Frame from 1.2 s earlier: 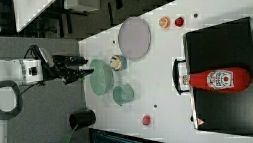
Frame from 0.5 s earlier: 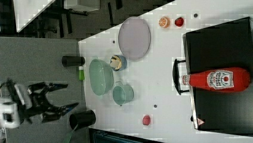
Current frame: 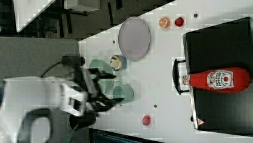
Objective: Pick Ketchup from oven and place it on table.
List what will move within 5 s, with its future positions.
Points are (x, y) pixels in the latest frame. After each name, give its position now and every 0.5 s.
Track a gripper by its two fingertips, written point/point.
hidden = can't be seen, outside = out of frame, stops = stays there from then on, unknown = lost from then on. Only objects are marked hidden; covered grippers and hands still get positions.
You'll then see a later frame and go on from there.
red plush ketchup bottle: (217, 80) (217, 80) (217, 80) (216, 81) (210, 81) (191, 80) (175, 81) (159, 83) (146, 83) (147, 81) (148, 80)
black robot gripper: (116, 77)/(124, 99) (155, 73)/(159, 98) (193, 70)/(194, 97) (212, 71)/(210, 94) (212, 74)/(209, 90) (194, 72)/(191, 88) (178, 74)/(178, 87) (162, 75)/(165, 87) (148, 75)/(154, 86) (141, 68)/(149, 79) (123, 62)/(132, 74)

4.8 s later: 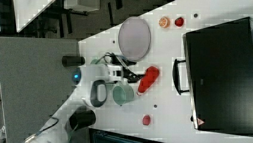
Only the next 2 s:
black robot gripper: (137, 63)/(145, 75) (103, 59)/(113, 73) (78, 57)/(88, 73) (78, 64)/(87, 81) (78, 68)/(87, 85)

